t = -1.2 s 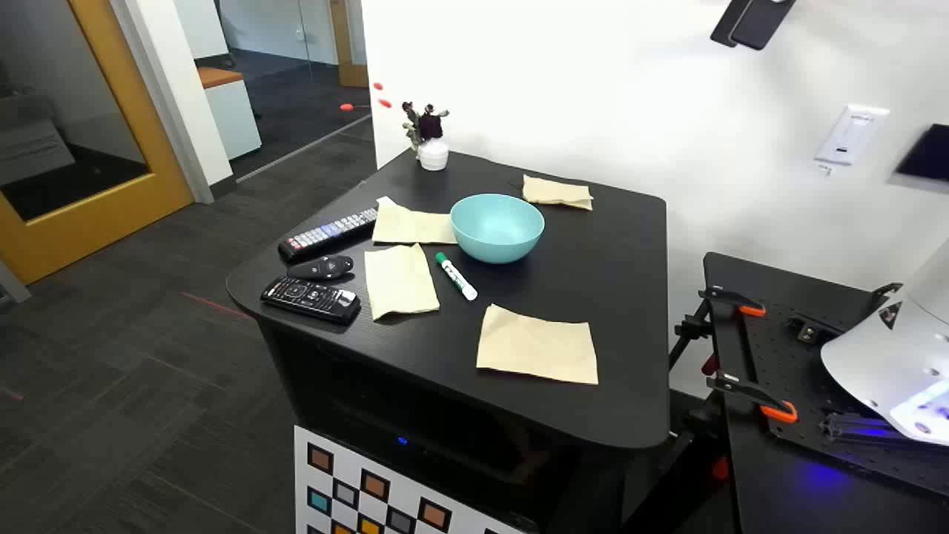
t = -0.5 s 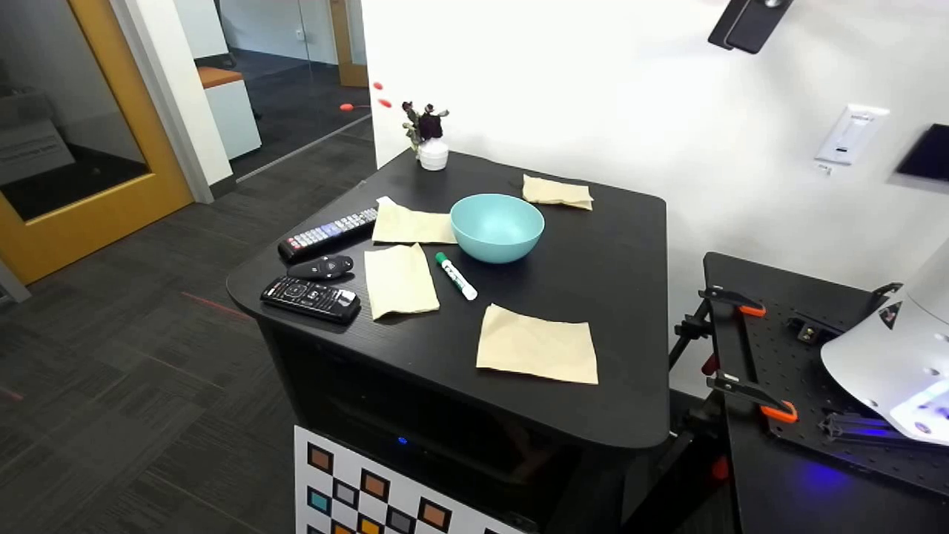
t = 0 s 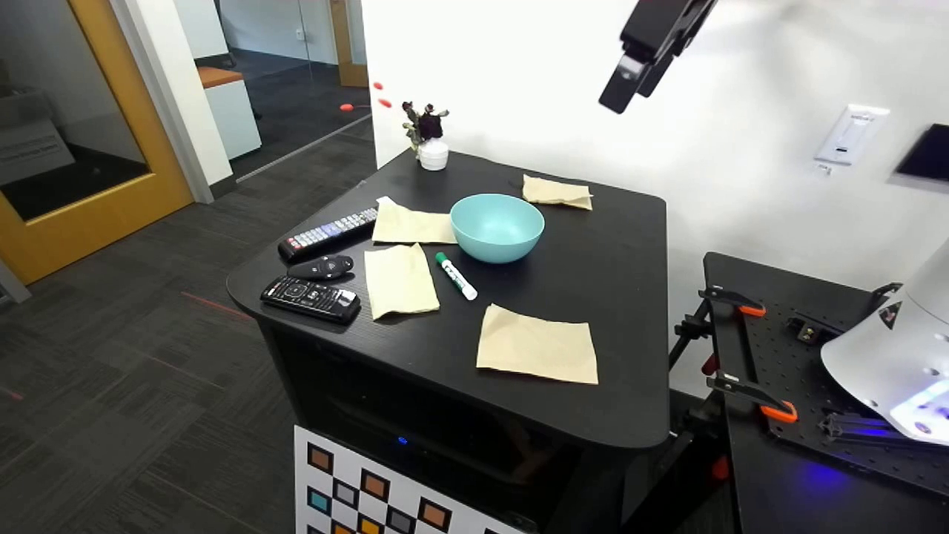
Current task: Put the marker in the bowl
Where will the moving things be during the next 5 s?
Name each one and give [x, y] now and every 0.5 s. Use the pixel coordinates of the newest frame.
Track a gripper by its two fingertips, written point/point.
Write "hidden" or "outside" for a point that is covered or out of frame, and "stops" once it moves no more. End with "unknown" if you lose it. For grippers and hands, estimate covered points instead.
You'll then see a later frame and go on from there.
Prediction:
green and white marker: [457, 276] [457, 276] [457, 276] [457, 276] [457, 276] [457, 276] [457, 276] [457, 276] [456, 276] [443, 281] [434, 249]
gripper: [635, 91]/[610, 103] [569, 157]/[521, 170] [527, 205]/[472, 213] [508, 251]/[454, 257] [497, 273]/[445, 277] [490, 268]/[439, 269] [484, 267]/[434, 267] [484, 276]/[444, 277] [465, 273]/[452, 273] [446, 278]/[435, 279] [433, 248]/[421, 248]

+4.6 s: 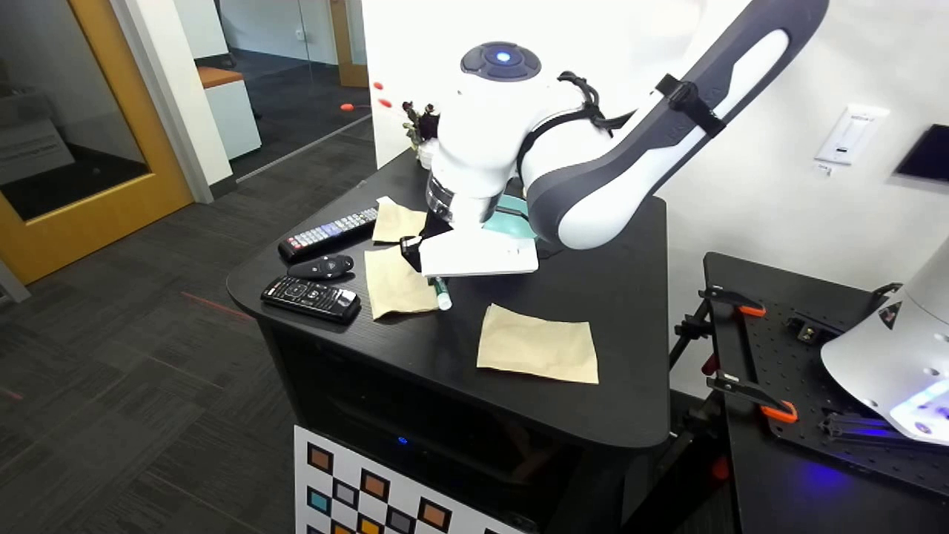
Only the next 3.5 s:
green and white marker: [439, 283] [433, 240] [472, 197] [501, 190] [528, 187] [525, 200] [512, 217] [503, 228]
gripper: [442, 278]/[431, 279] [434, 236]/[422, 236] [470, 190]/[458, 188] [521, 180]/[510, 178] [539, 183]/[529, 181] [535, 201]/[525, 199] [536, 208]/[509, 203] [541, 206]/[494, 197]

